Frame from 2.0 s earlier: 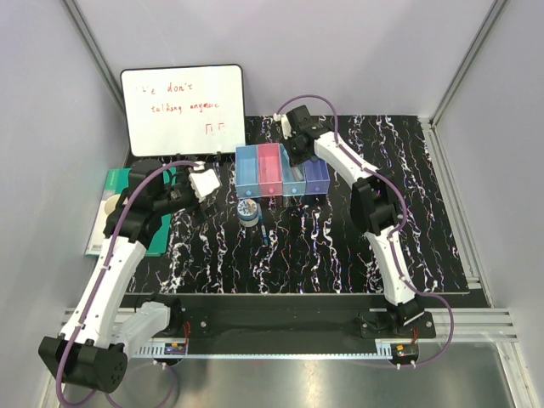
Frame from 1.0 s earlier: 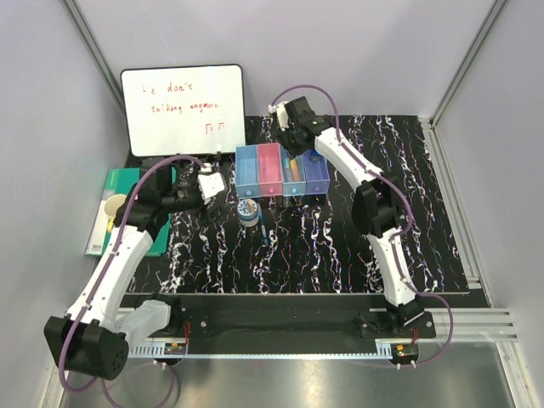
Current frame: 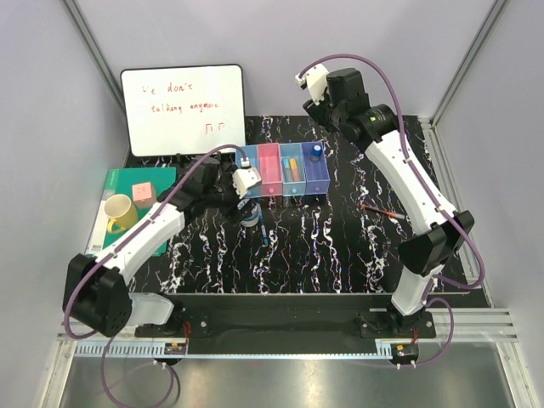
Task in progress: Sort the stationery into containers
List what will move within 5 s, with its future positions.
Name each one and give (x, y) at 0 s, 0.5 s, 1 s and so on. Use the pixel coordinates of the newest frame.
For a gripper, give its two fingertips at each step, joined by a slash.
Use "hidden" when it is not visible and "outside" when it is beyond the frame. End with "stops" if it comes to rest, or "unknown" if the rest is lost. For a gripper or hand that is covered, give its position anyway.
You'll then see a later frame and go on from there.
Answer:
robot's left gripper: (240, 192)/(252, 214) (246, 195)/(257, 214) (248, 194)/(257, 209) (253, 201)/(253, 202) (253, 179)/(255, 183) (248, 167)/(251, 171) (266, 148)/(268, 151) (271, 157)/(274, 161) (265, 136)/(274, 151) (242, 156)/(253, 173) (247, 197)/(256, 212)
robot's right gripper: (324, 121)/(338, 108) (326, 120)/(340, 108) (325, 121)/(340, 109) (325, 121)/(340, 109) (325, 121)/(340, 109) (325, 121)/(340, 109) (328, 124)/(342, 113) (332, 125)/(346, 114) (332, 126)/(346, 115) (333, 125)/(351, 111) (337, 122)/(359, 105)

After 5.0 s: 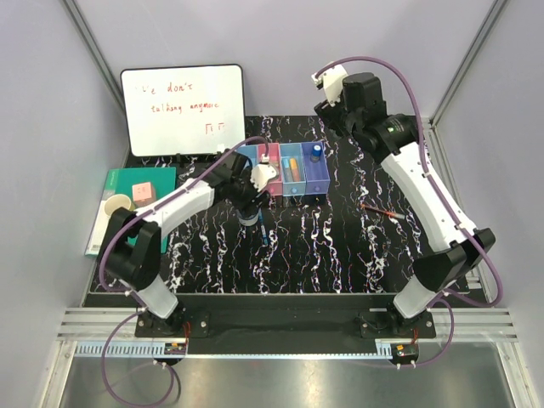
round blue-and-white tub: (247, 212) (249, 211) (252, 209) (253, 209) (253, 209) (253, 209) (254, 208) (266, 178) (270, 168) stops
robot's left gripper: (247, 197)/(256, 212) (247, 194)/(259, 210) (245, 194)/(257, 210) (249, 196)/(260, 213) (248, 193)/(259, 211) (249, 198)/(258, 213) (250, 199)/(259, 214) (257, 162)/(268, 179) (265, 156)/(275, 171) (266, 161)/(276, 175) (267, 165)/(276, 179)
robot's right gripper: (337, 122)/(359, 105) (338, 122)/(360, 105) (338, 122)/(360, 105) (338, 122)/(360, 105) (338, 122)/(360, 105) (337, 122)/(359, 105) (337, 122)/(359, 105) (337, 122)/(360, 105) (334, 127)/(362, 105) (334, 130)/(362, 108) (336, 152)/(361, 130)

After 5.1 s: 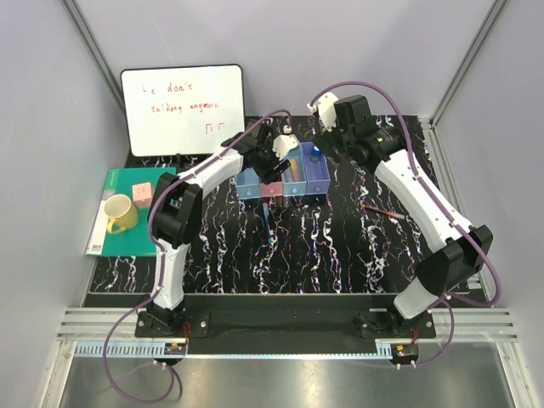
red pen: (382, 212) (382, 212) (382, 212) (382, 212) (382, 212) (382, 212) (382, 212) (382, 211) (381, 209) (378, 201) (375, 195)
robot's left gripper: (267, 165)/(276, 179) (267, 164)/(276, 179) (267, 160)/(280, 178) (257, 130)/(274, 151) (244, 178)/(260, 197) (242, 177)/(258, 197) (241, 175)/(256, 196) (238, 173)/(253, 195) (236, 173)/(251, 195) stops
robot's right gripper: (336, 152)/(361, 130) (336, 152)/(361, 130) (338, 150)/(363, 128) (351, 187)/(372, 165) (384, 202)/(400, 182) (391, 211)/(408, 199) (377, 221)/(393, 217) (377, 225)/(394, 223) (381, 218)/(399, 218) (376, 201)/(394, 201) (369, 188)/(387, 187)

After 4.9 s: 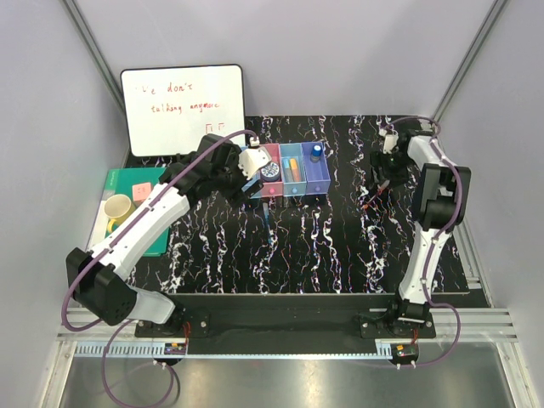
red pen: (376, 195) (374, 194) (378, 194) (381, 194) (383, 196) (393, 179) (397, 156) (400, 140) (399, 136) (399, 137) (392, 142)
robot's left gripper: (235, 174)/(249, 197) (234, 172)/(248, 195) (234, 172)/(248, 195) (240, 180)/(254, 199) (252, 197)/(265, 211) (261, 211)/(275, 222) (257, 210)/(274, 218) (261, 211)/(275, 217) (264, 210)/(271, 213) stops
robot's right gripper: (370, 188)/(388, 188) (372, 188)/(382, 186) (373, 184)/(381, 183) (377, 182)/(377, 182) (380, 185)/(380, 185) (387, 162)/(387, 162) (391, 139)/(391, 139) (394, 119)/(394, 119) (392, 113)/(392, 113) (392, 113)/(392, 113) (384, 121)/(384, 121)

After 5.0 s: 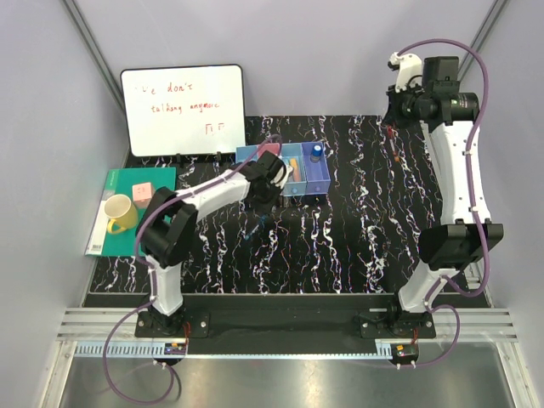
blue pen: (258, 224) (243, 173) (242, 164) (245, 168) (248, 171) stops
red pen: (393, 142) (373, 148) (369, 149) (362, 150) (354, 150) (331, 147) (288, 146) (254, 158) (249, 169) stops
robot's left gripper: (266, 213)/(268, 213) (250, 159)/(252, 160) (245, 147)/(246, 147) (248, 146)/(250, 147) (246, 160)/(253, 161) (244, 155)/(254, 155) (216, 137)/(227, 141) (204, 165)/(215, 171) (199, 163)/(210, 170) (199, 164)/(211, 171) (205, 166)/(216, 174)
robot's right gripper: (386, 121)/(386, 121) (365, 128)/(365, 128) (361, 129)/(361, 129) (357, 131)/(357, 131) (348, 134)/(348, 134) (325, 123)/(325, 123) (276, 135)/(276, 135) (244, 141)/(244, 141) (243, 157)/(243, 157) (244, 158)/(250, 156) (251, 151)/(259, 146)

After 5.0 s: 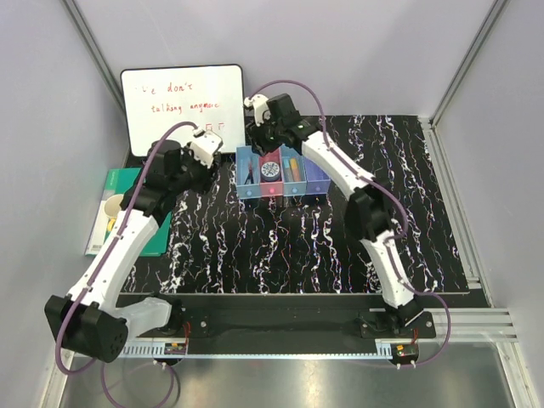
four-compartment organizer: (282, 169) (282, 169) (282, 169) (282, 169) (282, 170) (283, 173) (283, 190) (287, 202) stops
orange highlighter: (294, 169) (294, 169) (294, 169) (294, 169) (294, 170) (296, 173) (297, 191) (300, 203) stops
round blue-and-white tub: (270, 171) (270, 171) (270, 171) (270, 171) (270, 171) (272, 174) (271, 192) (274, 205) stops
blue pen: (248, 172) (248, 172) hidden hidden hidden hidden hidden hidden hidden hidden (250, 209)
red pen: (252, 171) (252, 171) hidden hidden hidden hidden hidden hidden hidden hidden (254, 207)
robot's left gripper: (206, 167)/(217, 175) (234, 161)/(238, 177) (250, 171)/(249, 186) (252, 178)/(251, 193) (253, 187)/(252, 191) (253, 190)/(253, 192) (252, 209)/(251, 211) (255, 224)/(254, 227) (256, 223)/(253, 234) (257, 190)/(257, 221) (187, 160)/(214, 179)
robot's right gripper: (254, 151)/(262, 144) (316, 171)/(320, 154) (325, 183)/(325, 165) (325, 189)/(324, 173) (324, 188)/(324, 183) (325, 189)/(325, 189) (326, 207)/(326, 207) (331, 221)/(331, 220) (328, 226)/(327, 215) (327, 217)/(329, 190) (354, 177)/(381, 153)

